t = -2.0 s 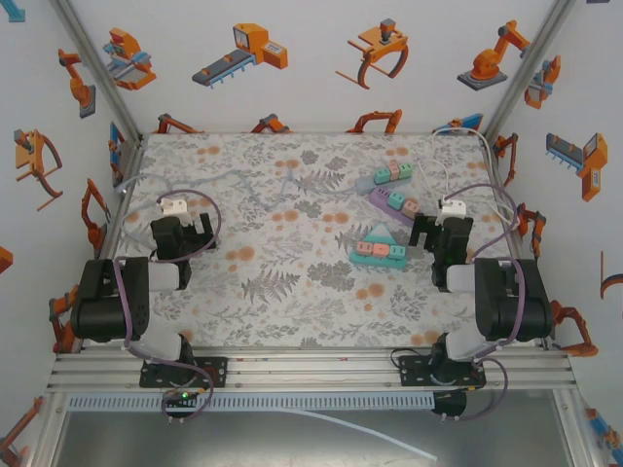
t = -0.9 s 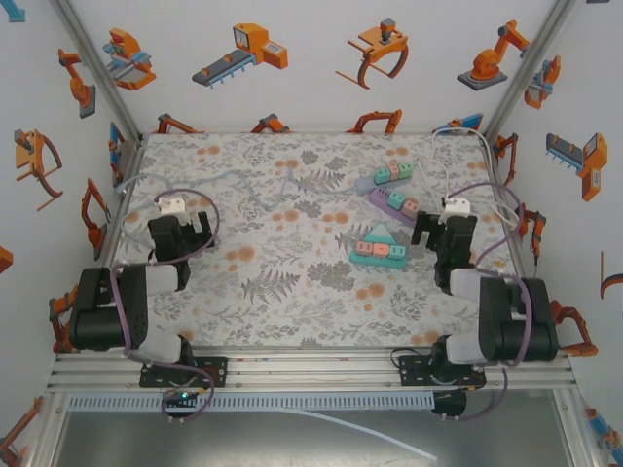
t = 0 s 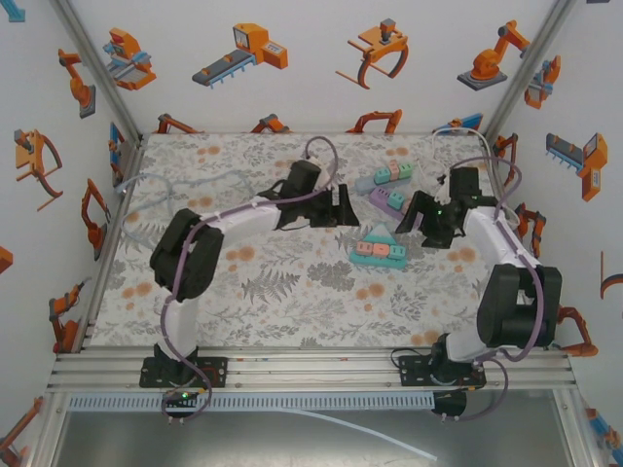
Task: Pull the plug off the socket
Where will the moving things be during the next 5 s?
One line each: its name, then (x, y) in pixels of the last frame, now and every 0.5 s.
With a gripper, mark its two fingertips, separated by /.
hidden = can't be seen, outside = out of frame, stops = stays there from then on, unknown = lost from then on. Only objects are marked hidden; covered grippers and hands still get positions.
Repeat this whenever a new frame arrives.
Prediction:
teal triangular power strip: (379, 249) (378, 249) (360, 255) (322, 285) (311, 289) stops
teal cube plug: (397, 252) (396, 252) (378, 259) (339, 288) (329, 293) stops
salmon cube plug: (381, 250) (379, 250) (360, 257) (322, 288) (311, 293) stops
dusty pink cube plug: (364, 248) (363, 248) (344, 255) (305, 288) (294, 292) stops
robot's left gripper: (339, 211)/(357, 209) (355, 223)/(369, 221) (339, 240)/(350, 238) (297, 268)/(310, 266) (288, 267)/(302, 265) (287, 249)/(304, 251) (292, 243)/(309, 248) (293, 251)/(311, 255) (296, 263)/(312, 266) (299, 267)/(314, 271) (303, 268)/(317, 272)
robot's right gripper: (406, 217)/(426, 229) (394, 228)/(408, 237) (369, 234)/(380, 240) (329, 263)/(340, 267) (327, 256)/(343, 260) (330, 254)/(347, 238) (318, 299)/(320, 279) (315, 297)/(315, 285) stops

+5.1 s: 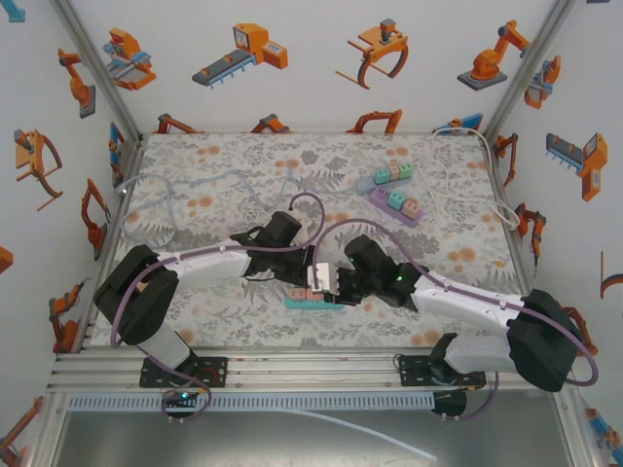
teal cube plug: (332, 294) (334, 293) (338, 283) (339, 248) (355, 269) (348, 277) (353, 280) stops
robot's left gripper: (303, 268)/(317, 272) (304, 268)/(318, 271) (307, 265)/(321, 269) (287, 260)/(305, 264) (293, 237)/(309, 246) (291, 239)/(309, 252) (287, 236)/(308, 250) (274, 236)/(298, 246) (260, 239)/(286, 243) (259, 243)/(285, 247) (281, 253)/(296, 254)
robot's right gripper: (318, 297)/(318, 285) (319, 295)/(320, 284) (313, 276)/(315, 264) (337, 223)/(347, 219) (363, 247)/(371, 251) (359, 254)/(365, 259) (368, 258)/(379, 266) (354, 242)/(367, 237) (305, 284)/(304, 265) (299, 295)/(295, 281) (298, 295)/(294, 284)

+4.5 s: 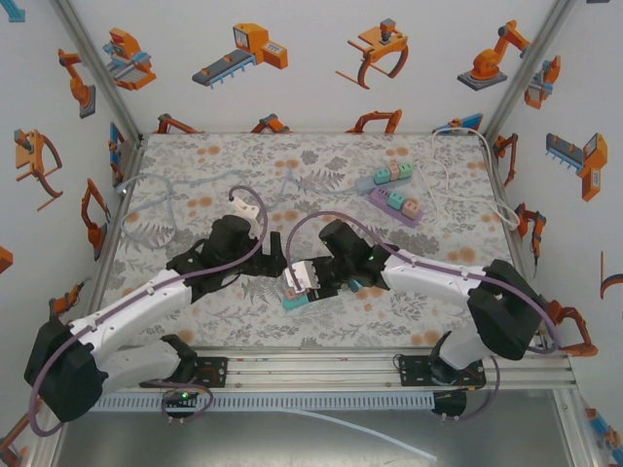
salmon cube plug: hidden hidden hidden hidden hidden hidden hidden hidden (385, 256) (382, 263) (379, 274)
robot's left gripper: (258, 242)/(284, 246) (277, 251)/(295, 252) (289, 261)/(302, 261) (288, 264)/(300, 264) (290, 265)/(301, 265) (292, 265)/(303, 266) (291, 261)/(302, 262) (276, 258)/(290, 261) (281, 239)/(295, 250) (274, 239)/(294, 255) (273, 240)/(295, 257)
robot's right gripper: (299, 295)/(295, 278) (298, 295)/(294, 284) (297, 295)/(294, 284) (295, 293)/(293, 282) (299, 300)/(296, 289) (300, 299)/(297, 288) (293, 296)/(291, 284) (306, 258)/(310, 247) (375, 223)/(383, 224) (386, 245)/(393, 250) (388, 255)/(397, 262)

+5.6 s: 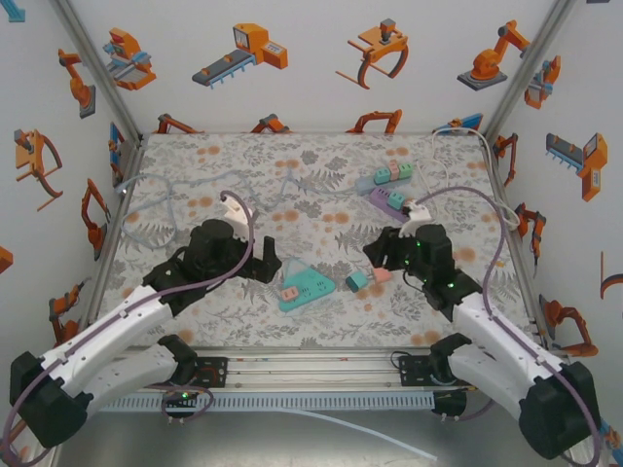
dusty pink cube plug: (289, 294) (289, 294) (289, 294) (289, 295) (290, 296) (291, 295) (293, 295) (295, 297) hidden (302, 266) (344, 255)
robot's left gripper: (249, 235)/(279, 246) (229, 239)/(262, 244) (227, 242)/(260, 245) (248, 247)/(271, 247) (276, 260)/(287, 258) (286, 267)/(295, 266) (289, 266)/(297, 266) (290, 267)/(298, 267) (292, 266)/(300, 267) (283, 260)/(293, 261) (268, 261)/(286, 264)
robot's right gripper: (371, 233)/(384, 232) (297, 285)/(299, 266) (282, 302)/(277, 285) (282, 304)/(278, 293) (281, 305)/(277, 294) (281, 304)/(278, 294) (282, 301)/(279, 290) (286, 307)/(284, 296) (281, 307)/(279, 296) (293, 263)/(296, 253) (343, 226)/(350, 225)

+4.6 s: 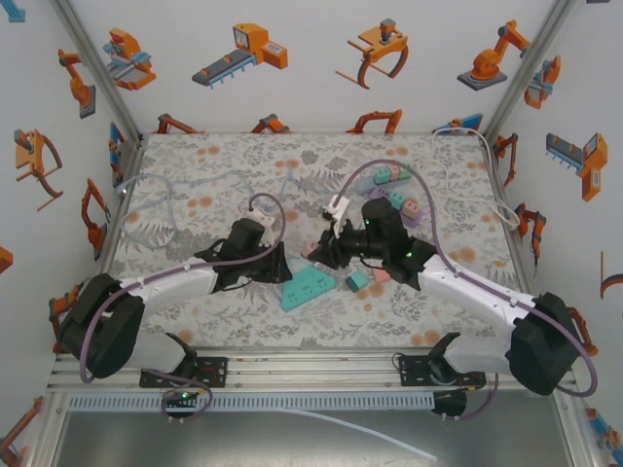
dusty pink cube plug: (311, 251) (356, 256) (366, 282) (373, 293) stops
purple power strip: (395, 207) (395, 207) (395, 207) (395, 207) (395, 207) (395, 207) (395, 207) (393, 210) (370, 218) (341, 226) (324, 231)
tan cube plug: (410, 208) (410, 208) (410, 208) (410, 208) (410, 208) (410, 208) (410, 208) (409, 211) (387, 218) (359, 224) (342, 227)
robot's left gripper: (279, 260)/(290, 261) (275, 252)/(293, 257) (293, 243)/(312, 258) (299, 246)/(316, 262) (299, 245)/(316, 262) (293, 241)/(313, 259) (293, 239)/(313, 260) (289, 240)/(310, 260) stops
robot's right gripper: (306, 243)/(311, 234) (360, 236)/(368, 237) (374, 270)/(382, 274) (372, 275)/(381, 281) (383, 270)/(397, 278) (376, 204)/(402, 198) (377, 189)/(404, 173) (378, 209)/(396, 195) (364, 216)/(374, 205) (326, 227)/(329, 212) (312, 237)/(312, 219)

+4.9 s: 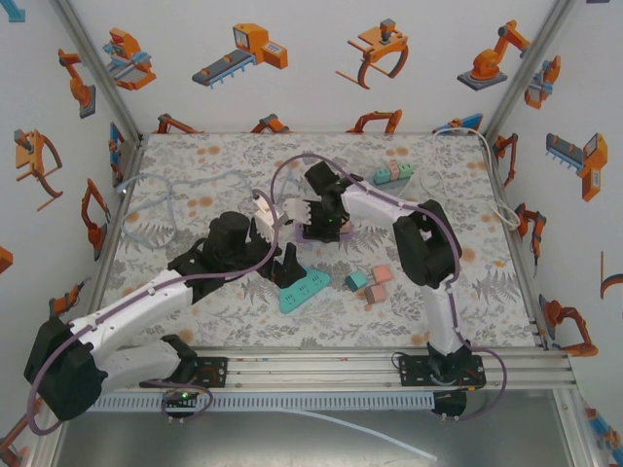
tan cube plug: (342, 227) (341, 226) (341, 225) (341, 225) (341, 225) (341, 225) (341, 224) (347, 217) (376, 231) (404, 282) (392, 287)
robot's left gripper: (285, 239)/(307, 258) (277, 237)/(303, 254) (266, 211)/(296, 218) (288, 210)/(305, 211) (292, 210)/(305, 210) (294, 212)/(307, 213) (294, 212)/(306, 213) (287, 217)/(302, 218) (294, 208)/(310, 218) (303, 229)/(316, 259) (306, 229)/(318, 259)
robot's right gripper: (313, 238)/(313, 221) (309, 229)/(310, 208) (335, 216)/(340, 199) (329, 220)/(331, 207) (330, 225)/(332, 215) (329, 223)/(330, 214) (328, 222)/(329, 213) (330, 210)/(332, 201) (374, 206)/(382, 206) (415, 262)/(422, 268) (402, 270)/(408, 277)

